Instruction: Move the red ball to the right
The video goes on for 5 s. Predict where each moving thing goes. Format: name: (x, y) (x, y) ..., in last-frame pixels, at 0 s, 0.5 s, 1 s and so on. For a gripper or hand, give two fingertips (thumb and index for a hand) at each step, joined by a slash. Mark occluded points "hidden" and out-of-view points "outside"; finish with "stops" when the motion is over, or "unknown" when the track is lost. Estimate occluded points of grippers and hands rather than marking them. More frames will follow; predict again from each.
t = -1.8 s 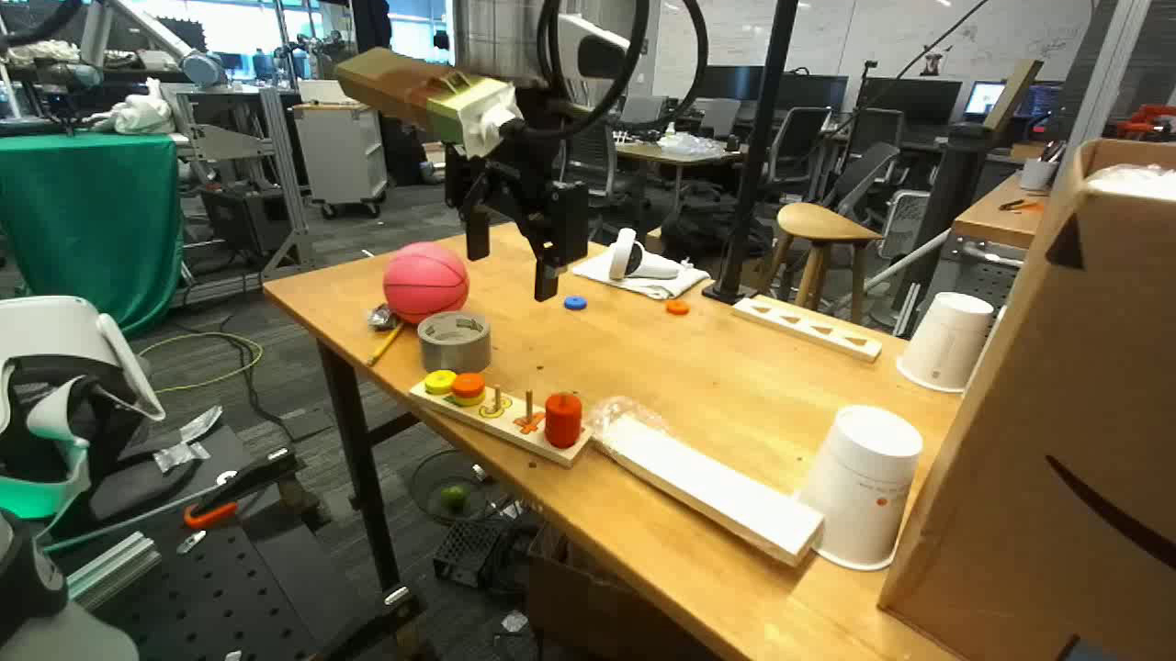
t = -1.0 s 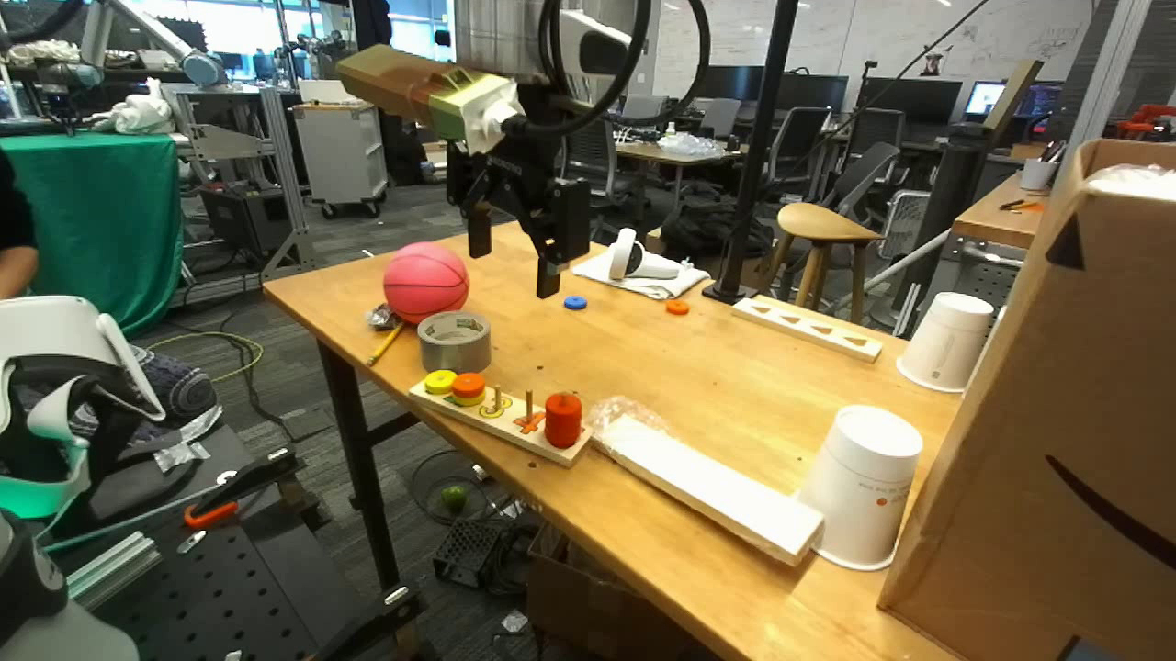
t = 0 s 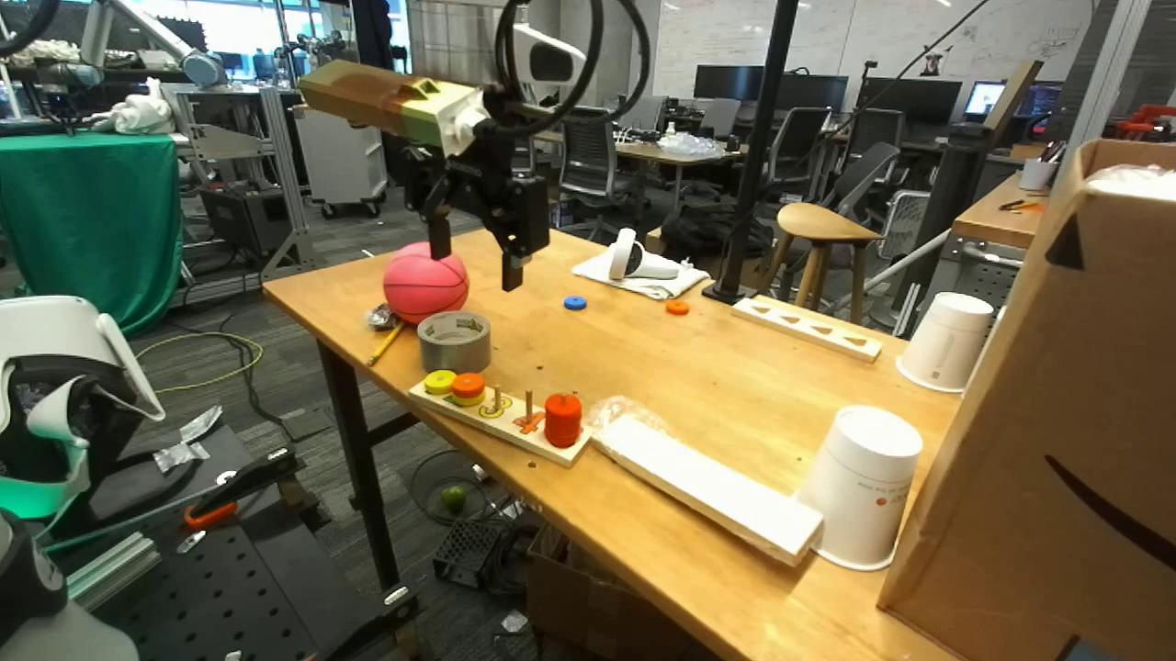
red ball: (424, 283) (424, 283) (424, 283) (424, 283) (441, 285) (504, 293) (580, 309) (670, 339) (717, 363) (706, 380) (689, 380)
human hand: outside (66, 224)/(101, 237) (109, 224)/(144, 234) (113, 223)/(150, 230) (47, 220)/(83, 225) (18, 219)/(36, 223) (28, 234)/(50, 238) (69, 268)/(108, 278) (73, 285)/(110, 303) outside outside
gripper: (514, 288)/(447, 261) (425, 260)/(359, 245) (314, 259)/(256, 240) (320, 238)/(264, 216) (418, 265)/(367, 244) (475, 179)/(408, 182) (393, 231)/(323, 238) (416, 262)/(351, 264) (504, 291)/(445, 285) (538, 309)/(485, 290) (552, 340)/(503, 311)

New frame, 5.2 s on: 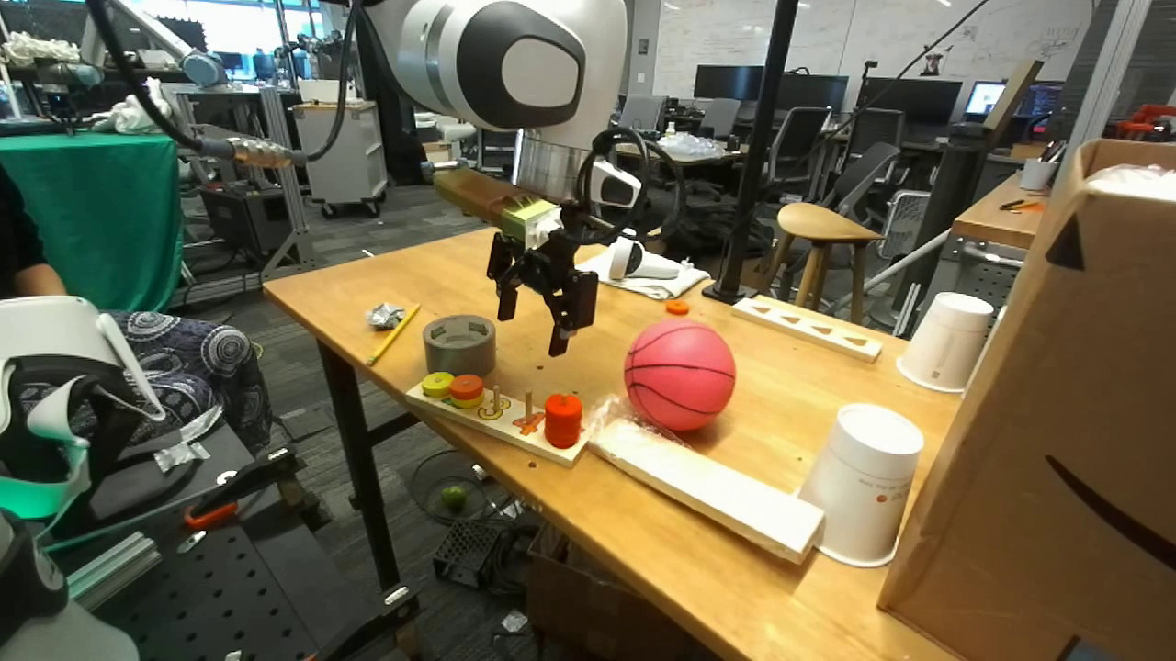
red ball: (680, 375) (663, 366) (647, 360) (667, 336) (680, 320) (676, 304) (658, 292) (620, 290) (660, 296) (738, 320) (817, 345)
human hand: outside outside outside (37, 244)/(81, 255) outside (59, 282)/(101, 294) (97, 285)/(140, 297) (88, 301)/(129, 325) outside outside outside
gripper: (556, 354)/(507, 322) (565, 366)/(511, 336) (588, 359)/(530, 336) (619, 298)/(556, 295) (598, 257)/(538, 270) (560, 281)/(503, 278) (545, 271)/(494, 258) (548, 270)/(499, 255) (651, 273)/(595, 263) (750, 169)/(673, 196) (563, 205)/(505, 220)

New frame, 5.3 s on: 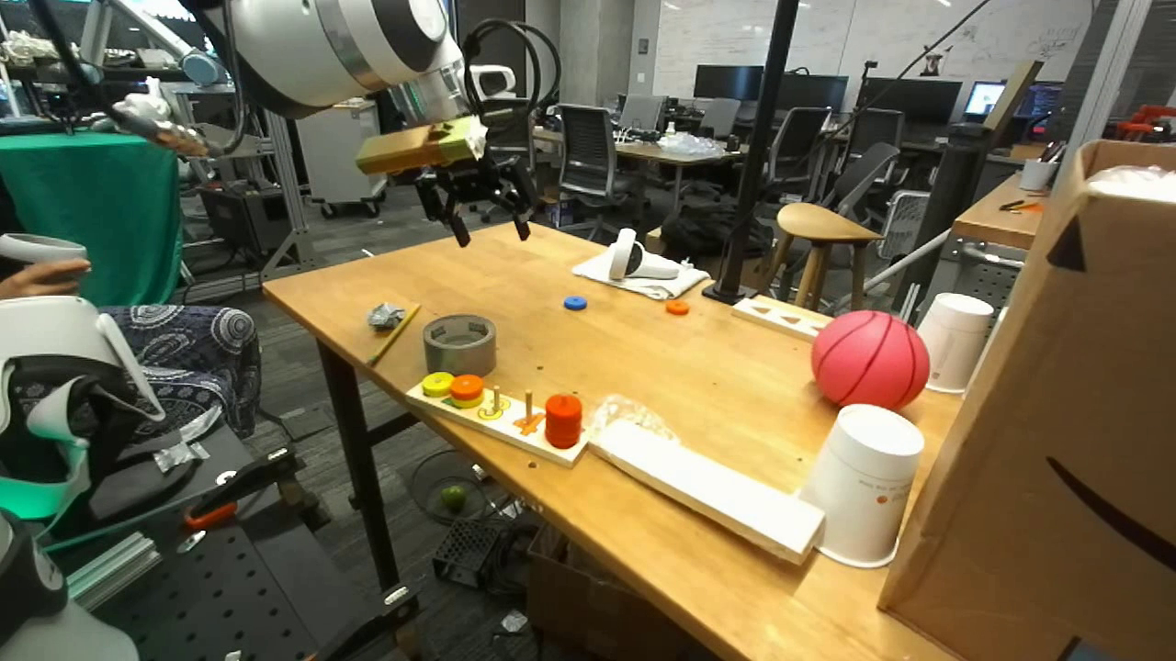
red ball: (869, 362) (834, 381) (799, 400) (769, 415) (763, 419) (766, 417) (768, 413) (747, 389) (757, 360) (780, 366) (802, 372)
gripper: (524, 236)/(468, 243) (519, 272)/(464, 270) (578, 281)/(522, 280) (641, 306)/(581, 308) (683, 358)/(618, 361) (714, 388)/(645, 392) (725, 404)/(656, 403) (695, 374)/(636, 369) (706, 320)/(646, 331) (773, 321)/(704, 345) (670, 313)/(608, 328)

